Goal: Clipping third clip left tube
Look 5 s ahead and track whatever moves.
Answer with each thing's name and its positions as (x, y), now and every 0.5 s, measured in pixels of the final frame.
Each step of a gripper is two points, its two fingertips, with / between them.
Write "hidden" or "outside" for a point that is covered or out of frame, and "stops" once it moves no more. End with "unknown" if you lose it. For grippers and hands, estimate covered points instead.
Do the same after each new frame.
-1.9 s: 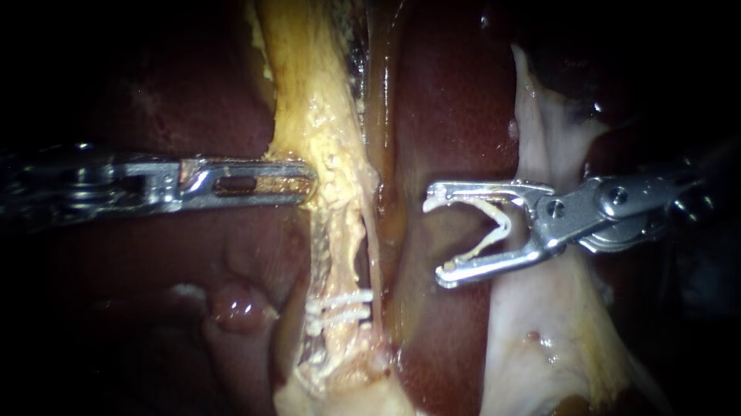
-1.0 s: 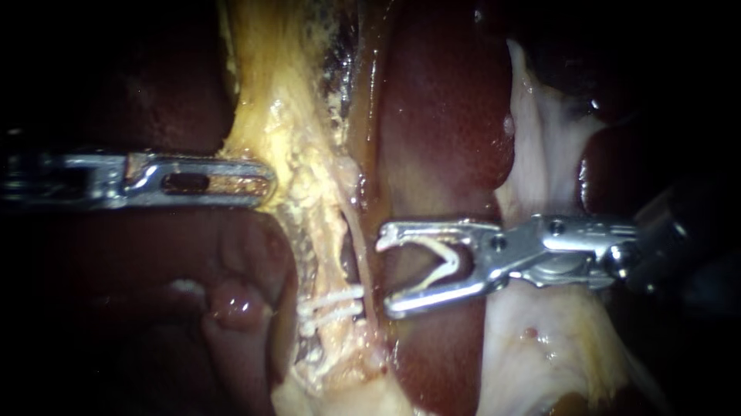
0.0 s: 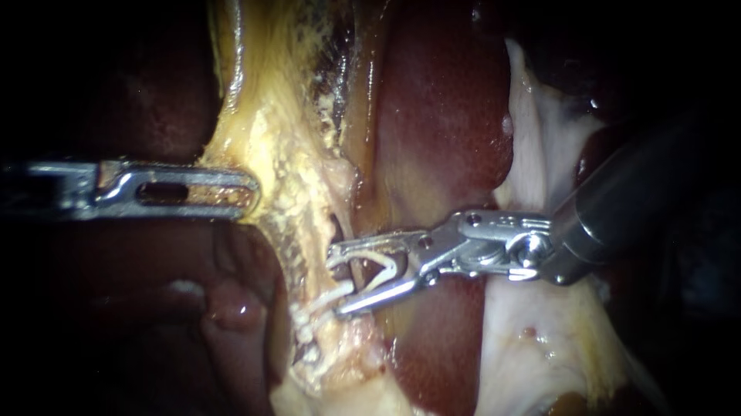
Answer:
white surgical clip: (366, 274) (346, 275) (342, 287) (348, 280) (355, 273) (362, 267) (364, 263) (380, 281) (302, 317) (324, 289) (345, 261)
right gripper: (328, 251)/(336, 312) (315, 252)/(316, 315) (311, 261)/(314, 326) (318, 256)/(322, 318) (325, 251)/(331, 310) (332, 246)/(339, 303) (333, 243)/(340, 297) (348, 258)/(357, 318) (278, 292)/(276, 355) (298, 265)/(297, 326) (318, 238)/(318, 297)

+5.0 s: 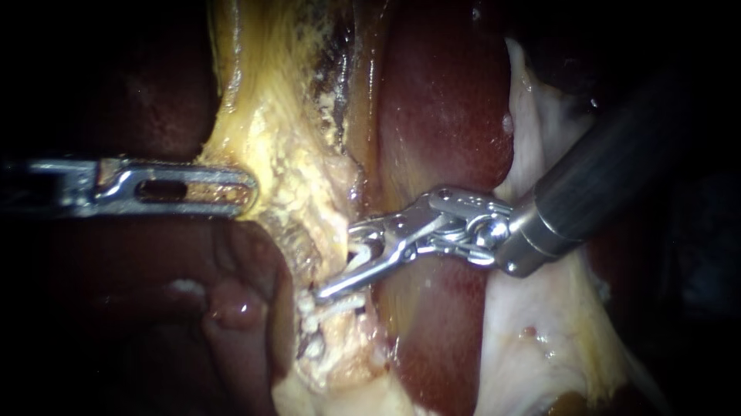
white surgical clip: (345, 261) (354, 261) (364, 262) (368, 266) (363, 272) (360, 276) (342, 289) (336, 284) (351, 261) (355, 265) (359, 269)
right gripper: (318, 238)/(318, 297) (326, 238)/(327, 299) (332, 239)/(338, 300) (334, 243)/(344, 303) (330, 248)/(338, 310) (329, 252)/(336, 314) (313, 266)/(318, 328) (308, 262)/(311, 319) (322, 241)/(324, 294) (326, 243)/(328, 300) (330, 246)/(333, 305)

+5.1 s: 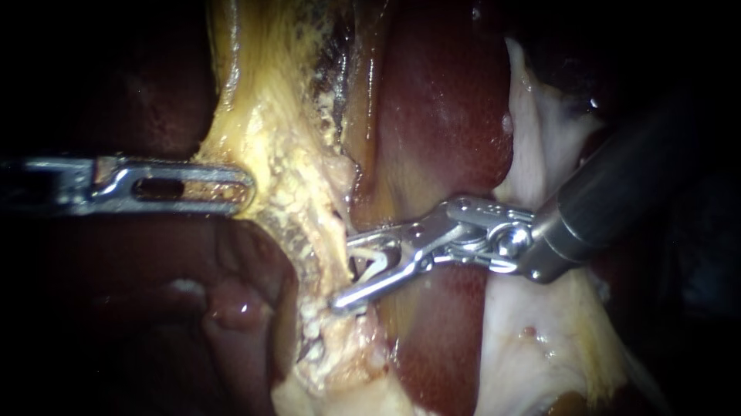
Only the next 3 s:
white surgical clip: (360, 269) (365, 263) (344, 277) (343, 291) (352, 288) (336, 274) (321, 261)
right gripper: (331, 246)/(333, 306) (334, 239)/(338, 299) (316, 254)/(316, 316) (316, 268)/(318, 330) (322, 269)/(328, 323) (303, 265)/(308, 303) (285, 261)/(288, 284)

